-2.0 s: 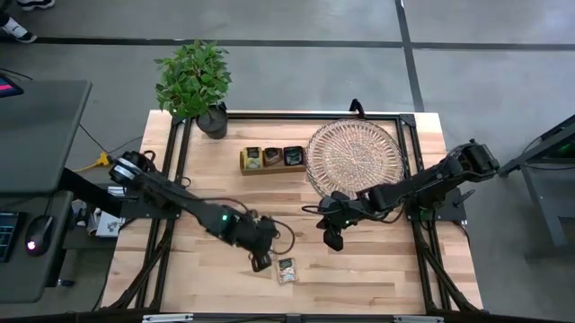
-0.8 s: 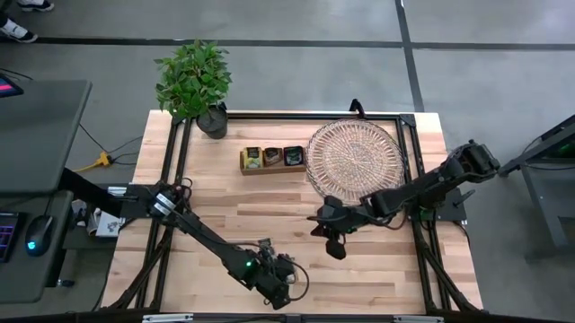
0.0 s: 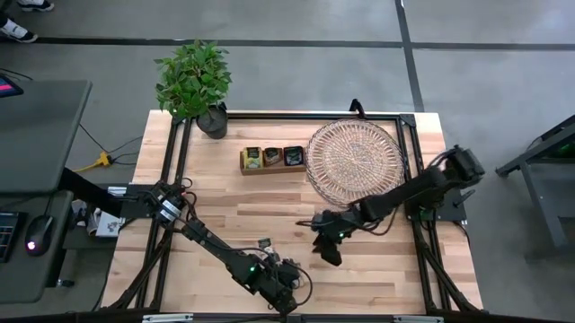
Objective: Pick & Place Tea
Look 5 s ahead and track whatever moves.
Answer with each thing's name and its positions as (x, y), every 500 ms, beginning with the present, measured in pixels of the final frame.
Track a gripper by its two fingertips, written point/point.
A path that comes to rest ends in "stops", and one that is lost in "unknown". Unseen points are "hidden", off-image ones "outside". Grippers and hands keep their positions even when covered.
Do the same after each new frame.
tea bag sachet: (291, 278) (295, 277) (299, 273) (299, 266) (299, 266) (298, 265) (300, 256) (302, 235) (297, 199) (283, 166) (273, 155)
robot's left gripper: (288, 284)/(288, 284) (289, 282)/(289, 282) (294, 274)/(294, 274) (297, 272)/(297, 272) (297, 272)/(297, 272) (292, 269)/(292, 269) (269, 243)/(269, 243) (257, 245)/(257, 245) (255, 240)/(255, 240) (252, 240)/(252, 240) (251, 237)/(251, 237)
robot's right gripper: (313, 252)/(313, 246) (303, 265)/(303, 255) (304, 265)/(304, 255) (308, 276)/(307, 267) (306, 267)/(306, 266) (304, 263)/(304, 263) (305, 263)/(305, 263) (306, 237)/(306, 237) (302, 204)/(302, 204) (287, 159)/(287, 159) (274, 150)/(274, 150)

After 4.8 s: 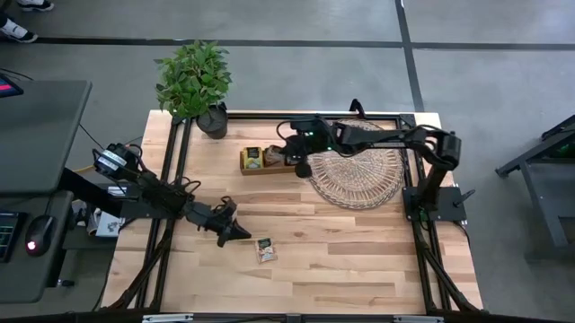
robot's left gripper: (251, 238)/(251, 238) (251, 238)/(251, 238) (250, 240)/(250, 240) (250, 240)/(250, 240) (249, 241)/(249, 241) (253, 240)/(253, 240) (264, 247)/(264, 247) (273, 258)/(273, 258) (273, 257)/(273, 257) (268, 261)/(268, 261) (267, 262)/(267, 262)
robot's right gripper: (279, 153)/(279, 153) (274, 153)/(274, 153) (277, 158)/(277, 158) (276, 156)/(276, 155) (277, 158)/(276, 151) (274, 162)/(274, 151) (280, 194)/(279, 183) (289, 221)/(286, 211) (291, 231)/(288, 221) (289, 234)/(286, 223) (284, 240)/(282, 231)

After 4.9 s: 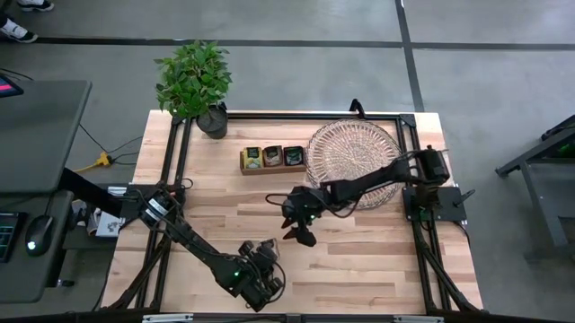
tea bag sachet: (269, 249) (269, 249) (269, 249) (269, 249) (268, 249) (274, 241) (279, 227) (277, 202) (274, 176) (272, 156) (272, 157)
robot's left gripper: (267, 262)/(267, 262) (268, 261)/(268, 261) (269, 262)/(269, 262) (269, 262)/(269, 262) (268, 261)/(268, 261) (251, 253)/(251, 253) (249, 256)/(249, 256) (247, 240)/(247, 240) (236, 223)/(236, 223) stops
robot's right gripper: (284, 239)/(282, 229) (279, 244)/(278, 236) (273, 250)/(272, 242) (275, 251)/(275, 247) (275, 249)/(275, 249) (279, 247)/(279, 247) (285, 221)/(285, 221) (285, 184)/(285, 184) (281, 152)/(281, 152) (276, 155)/(276, 155) (278, 159)/(278, 159)

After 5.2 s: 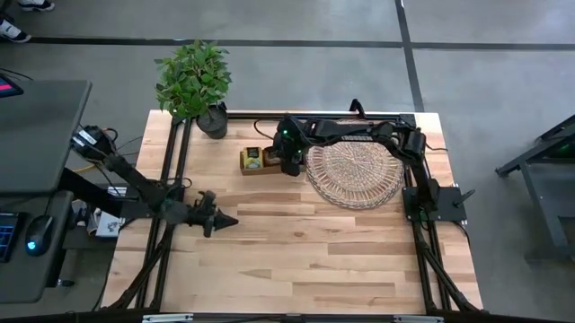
robot's left gripper: (237, 222)/(237, 222) (243, 212)/(243, 212) (244, 208)/(244, 208) (240, 200)/(240, 200) (232, 190)/(232, 190) (229, 192)/(229, 192) (229, 193)/(229, 193) (229, 193)/(229, 193) (230, 188)/(230, 188) (230, 176)/(230, 176) (230, 172)/(230, 172)
robot's right gripper: (279, 157)/(279, 157) (280, 154)/(280, 154) (280, 155)/(280, 155) (279, 155)/(279, 155) (280, 156)/(280, 156) (279, 157)/(279, 157) (277, 157)/(278, 149) (290, 153)/(290, 149) (299, 156)/(299, 156) (333, 159)/(333, 159) (362, 162)/(362, 162)

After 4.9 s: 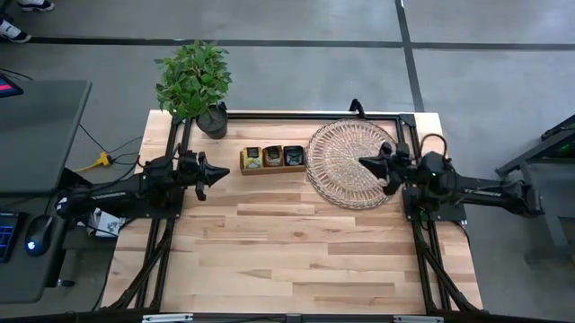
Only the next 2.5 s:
robot's right gripper: (359, 160)/(359, 160) (362, 174)/(362, 174) (362, 179)/(362, 179) (364, 173)/(364, 173) (360, 175)/(360, 175) (362, 171)/(362, 170)

